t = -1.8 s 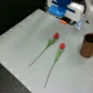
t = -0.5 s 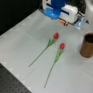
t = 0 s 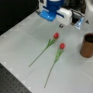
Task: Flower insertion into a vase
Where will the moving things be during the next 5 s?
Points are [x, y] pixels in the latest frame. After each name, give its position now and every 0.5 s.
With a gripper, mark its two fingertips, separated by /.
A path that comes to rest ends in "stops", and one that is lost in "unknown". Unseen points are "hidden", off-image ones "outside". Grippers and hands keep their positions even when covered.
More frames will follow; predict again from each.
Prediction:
gripper: [50, 21]/[60, 27] [50, 28]/[61, 33] [50, 38]/[61, 43] [52, 46]/[63, 51] [52, 50]/[63, 55] [53, 52]/[63, 57] [51, 55]/[62, 61] [51, 58]/[61, 64] [50, 58]/[60, 64] stops

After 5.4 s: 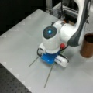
red tulip: [55, 63] [54, 63] [57, 59] [59, 47] [60, 33] [74, 19] [90, 14] hidden hidden hidden hidden
gripper: [53, 60]/[57, 63] [55, 61]/[56, 62] [58, 57]/[59, 58] [58, 48]/[59, 48] [61, 32]/[62, 33] [75, 18]/[76, 18] [91, 12]/outside outside outside stops

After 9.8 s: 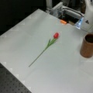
red tulip: hidden hidden [91, 33] [91, 34] [91, 35] [91, 36] [91, 38] [91, 40] [91, 38] [91, 36] [91, 35]

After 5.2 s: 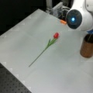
red tulip: [91, 35] [91, 37] [91, 38] [91, 39] hidden hidden hidden hidden [91, 39] stops
gripper: outside outside outside [90, 26]/outside [81, 27]/outside [69, 34]/[81, 44] [58, 29]/[71, 36] [45, 19]/[57, 25] [35, 21]/[45, 27] [36, 24]/[45, 30] [38, 33]/[47, 39]

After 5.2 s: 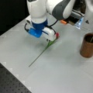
red tulip: [45, 49] [45, 49] [45, 49] [45, 49] [45, 49] [45, 49] [46, 51] [46, 47] [47, 42] [50, 36] [54, 32]
gripper: [39, 35]/[48, 40] [40, 42]/[49, 47] [40, 45]/[49, 50] [41, 48]/[50, 53] [41, 48]/[50, 53] [43, 50]/[48, 53] [46, 52]/[46, 52] [46, 50]/[46, 51] [46, 42]/[47, 42] [49, 39]/[49, 39] [55, 32]/[55, 32]

